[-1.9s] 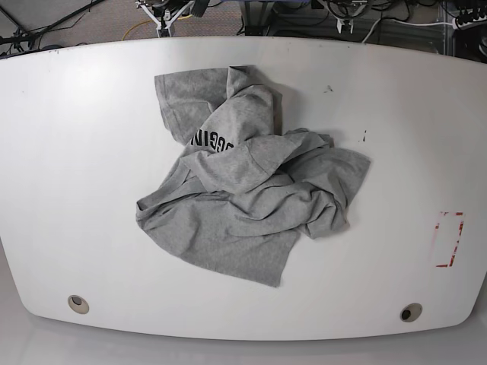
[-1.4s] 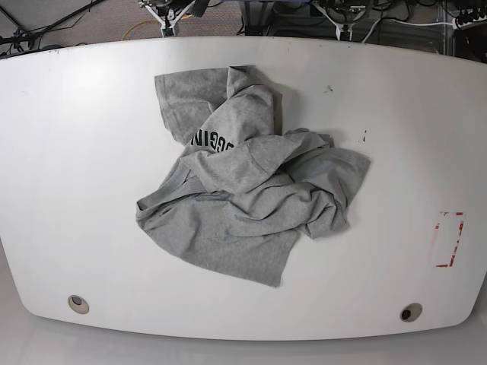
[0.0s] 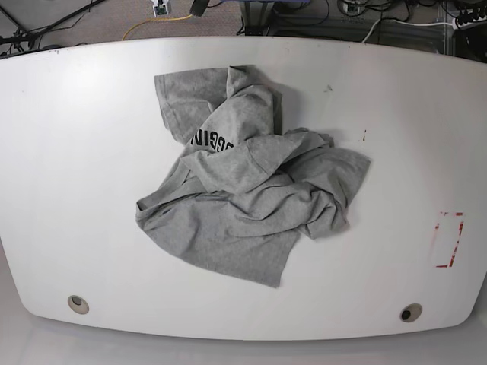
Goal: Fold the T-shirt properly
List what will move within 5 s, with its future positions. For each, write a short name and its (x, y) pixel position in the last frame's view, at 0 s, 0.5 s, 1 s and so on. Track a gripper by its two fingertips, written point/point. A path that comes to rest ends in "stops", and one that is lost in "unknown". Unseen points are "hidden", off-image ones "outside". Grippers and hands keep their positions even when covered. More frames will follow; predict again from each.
robot's left gripper: outside outside (391, 4)/outside (395, 28)/(357, 18) (394, 38)/(351, 27) (397, 43)/(350, 31) (398, 67)/(351, 57) (399, 77)/(352, 67) (401, 85)/(354, 73) (401, 91)/(356, 80) (403, 102)/(357, 91)
robot's right gripper: outside outside outside (123, 21)/(113, 20) (119, 100)/(109, 101) (127, 158)/(100, 162) (195, 181)/(169, 197) (229, 179)/(205, 194) (220, 181)/(219, 182) (202, 177)/(202, 177) (183, 133)/(182, 134)

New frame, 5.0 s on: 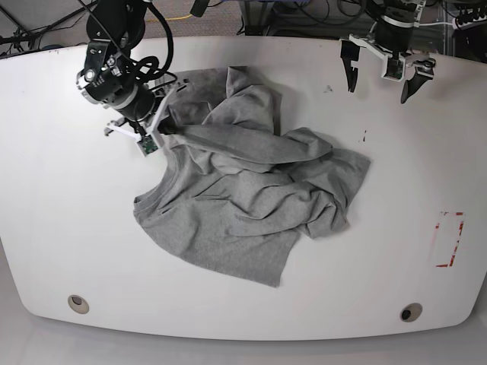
grey T-shirt with black lettering: (245, 178) (242, 176) (242, 176) (242, 176) (241, 175) (227, 173) (196, 168) (196, 168) (194, 169) (220, 178) (235, 193)
robot's left gripper: (403, 102)/(357, 92) (402, 106)/(357, 97) (403, 109)/(358, 100) (403, 108)/(358, 99) (403, 108)/(359, 99) (403, 111)/(358, 103) (367, 152)/(323, 142) (334, 152)/(294, 140) (294, 158)/(293, 157) (361, 175)/(360, 174) (420, 219)/(419, 218)
robot's right gripper: (177, 132)/(176, 132) (138, 119)/(138, 119) (131, 134)/(105, 132) (159, 148)/(143, 143) (181, 158)/(171, 154) (152, 157)/(151, 157) (124, 161)/(122, 161) (126, 157)/(124, 157) (124, 157)/(123, 156) (113, 185)/(111, 185) (96, 211)/(95, 211)

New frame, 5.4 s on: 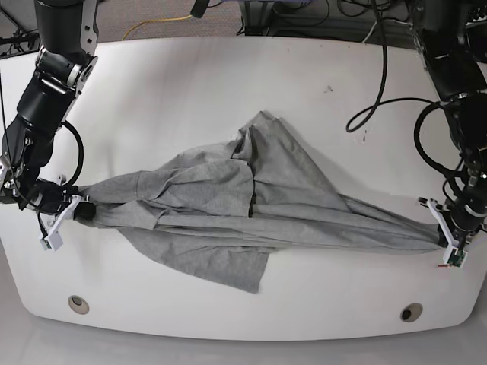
grey T-shirt with black lettering: (245, 205) (251, 238) (257, 271) (263, 304) (256, 227) (270, 176) (274, 158) stops
robot's left gripper: (447, 252)/(446, 252) (468, 291)/(467, 290) outside outside (473, 237)/(471, 236) (469, 147)/(468, 146) (476, 126)/(449, 115) (479, 156)/(445, 143) (480, 148)/(446, 135) (472, 137)/(438, 125) (481, 129)/(448, 119)
robot's right gripper: (90, 216)/(89, 216) (73, 240)/(71, 240) (45, 309)/(43, 309) (45, 317)/(44, 318) (82, 218)/(81, 218) (108, 136)/(106, 136) (118, 115)/(116, 115) (118, 115)/(116, 116) (116, 121)/(86, 123) (128, 182)/(100, 185) (153, 200)/(128, 201)

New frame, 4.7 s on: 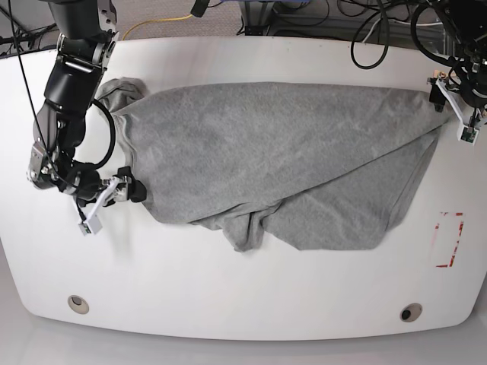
grey T-shirt with black lettering: (274, 157) (274, 157) (274, 157) (274, 157) (274, 155) (274, 154) (272, 154) (263, 165) (263, 252) (261, 320) (256, 277)
robot's left gripper: (475, 130)/(442, 119) (481, 130)/(447, 120) (485, 128)/(451, 120) (472, 118)/(439, 112) (475, 125)/(444, 121) (460, 132)/(430, 126) (440, 131)/(438, 130) (458, 155)/(456, 155) (482, 264)/(479, 263) outside outside
robot's right gripper: (140, 201)/(114, 204) (161, 199)/(136, 201) (154, 200)/(152, 200) (155, 198)/(153, 198) (157, 190)/(154, 191) (157, 187)/(155, 187) (152, 192)/(151, 192) (128, 207)/(127, 207) (93, 298)/(92, 298) outside (85, 299)/(84, 300)

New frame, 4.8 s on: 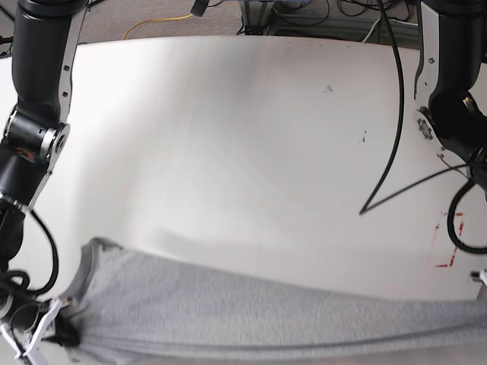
grey T-shirt with black lettering: (247, 316) (270, 219) (282, 158) (282, 157) (282, 157) (282, 157) (282, 157) (280, 161) (276, 169) (271, 225) (266, 312)
robot's left gripper: outside (467, 196)/(465, 195) (439, 135)/(437, 134) (440, 131)/(438, 130) (440, 131)/(438, 130) (439, 131)/(437, 130) (439, 131)/(437, 130) (439, 131)/(437, 130) (441, 138)/(439, 137) (454, 229)/(451, 228) (468, 344)/(466, 344)
robot's right gripper: (67, 357)/(66, 357) (114, 221)/(113, 221) (137, 144)/(134, 145) (136, 152)/(110, 162) (167, 200)/(144, 210) (203, 210)/(180, 221) (225, 199)/(201, 211) (229, 196)/(219, 201) (212, 215)/(212, 216) (159, 280)/(158, 281) outside

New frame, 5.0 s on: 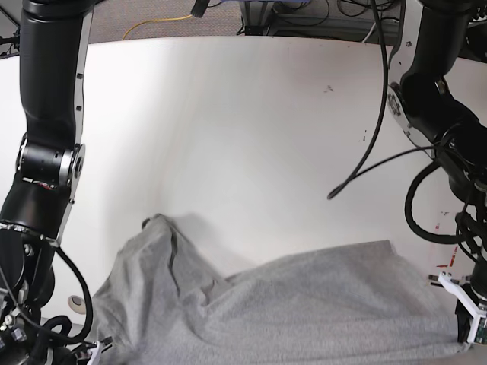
grey T-shirt with black lettering: (266, 312) (273, 319) (268, 258) (267, 211) (268, 173) (277, 165) (280, 163) (280, 163) (280, 163) (277, 161) (271, 157)
robot's left gripper: (468, 344)/(466, 344) (459, 357)/(456, 356) (429, 230)/(427, 229) (425, 140)/(423, 139) (423, 103)/(422, 102) (430, 92)/(408, 76) (450, 116)/(419, 100) (483, 127)/(451, 119) (485, 108)/(453, 104) (479, 101)/(448, 97) (465, 109)/(432, 103)
robot's right gripper: outside outside (105, 251)/(104, 252) (124, 145)/(123, 145) (125, 104)/(121, 105) (125, 91)/(100, 92) (109, 148)/(82, 149) (125, 225)/(102, 223) (154, 246)/(133, 239) (155, 231)/(152, 230) (136, 204)/(134, 203)

